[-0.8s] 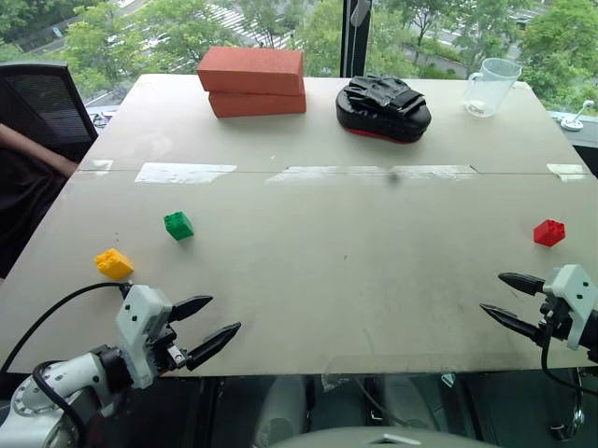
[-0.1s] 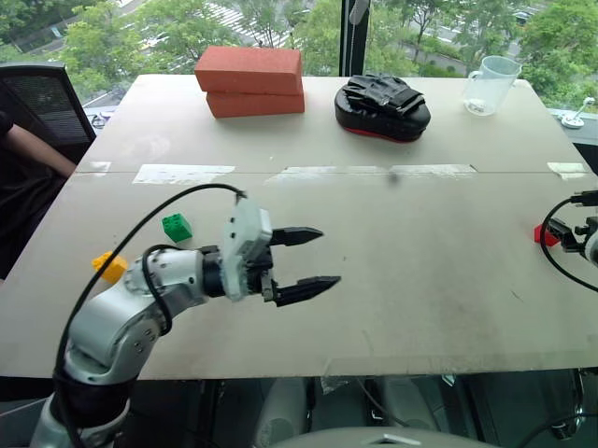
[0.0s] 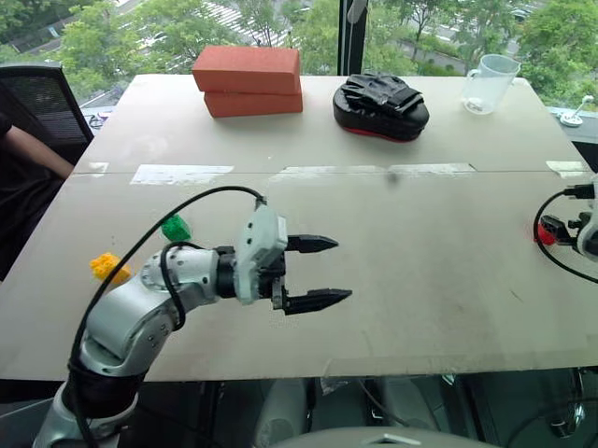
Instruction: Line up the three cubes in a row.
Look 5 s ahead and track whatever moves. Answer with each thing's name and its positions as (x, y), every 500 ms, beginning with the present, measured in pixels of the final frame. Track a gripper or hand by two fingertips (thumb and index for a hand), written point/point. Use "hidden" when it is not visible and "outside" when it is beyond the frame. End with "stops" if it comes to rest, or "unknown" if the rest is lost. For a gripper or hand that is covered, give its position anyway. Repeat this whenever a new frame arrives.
red toy block: (548, 233) (544, 231) (393, 203) (376, 221) (372, 224) (368, 226) (368, 226) (368, 226) (372, 225) stops
green toy block: (177, 227) (177, 227) (166, 233) (171, 230) (171, 230) (171, 230) (171, 230) (171, 229) (254, 227) (313, 228) (321, 224)
yellow toy block: (109, 268) (109, 268) (99, 275) (106, 271) (106, 271) (106, 271) hidden (106, 271) (107, 268) (110, 265) (113, 262)
left gripper: (339, 244)/(352, 292) (344, 250)/(357, 298) (297, 259)/(314, 303) (285, 268)/(307, 312) (267, 257)/(293, 294) (249, 246)/(279, 277) (175, 227)/(207, 229) (163, 229)/(183, 224) (254, 222)/(263, 232) (318, 219)/(320, 237) (326, 216)/(327, 233)
right gripper: (548, 217)/(541, 222) (541, 217)/(534, 225) (391, 188)/(384, 209) (367, 208)/(367, 230) (363, 201)/(363, 233) (359, 193)/(360, 236) (366, 201)/(363, 257) (374, 206)/(370, 269) (401, 221)/(390, 278) (423, 233)/(406, 285) (434, 236)/(412, 286)

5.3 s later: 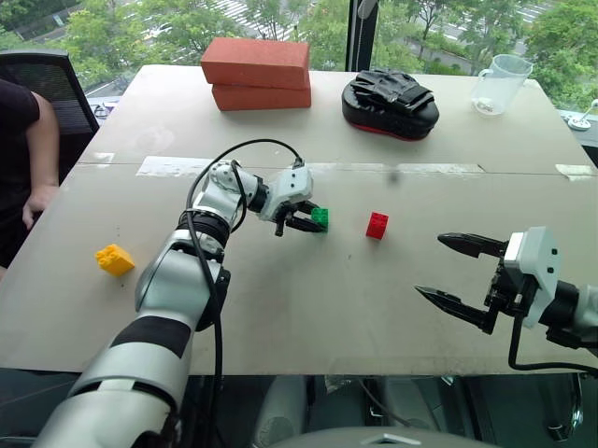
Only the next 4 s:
yellow toy block: (115, 260) (113, 262) (112, 263) (111, 262) (111, 261) (178, 241) (262, 217) (266, 219) (269, 223)
left gripper: (324, 212)/(325, 229) (239, 204)/(255, 217) (132, 195)/(168, 202) (78, 233)/(119, 226) (97, 262)/(132, 253) (171, 238)/(188, 240) (260, 207)/(264, 224) (267, 207)/(270, 229) (273, 210)/(273, 236)
right gripper: (437, 237)/(415, 287) (429, 207)/(415, 259) (419, 167)/(415, 224) (405, 170)/(412, 227) (399, 184)/(411, 237) (412, 186)/(419, 240) (429, 188)/(428, 242) (439, 188)/(436, 241) (445, 190)/(440, 243)
human hand: (29, 228)/(23, 230) outside outside (36, 217)/(32, 218) (36, 218)/(32, 217) (32, 222)/(28, 221) (26, 227)/(21, 227) stops

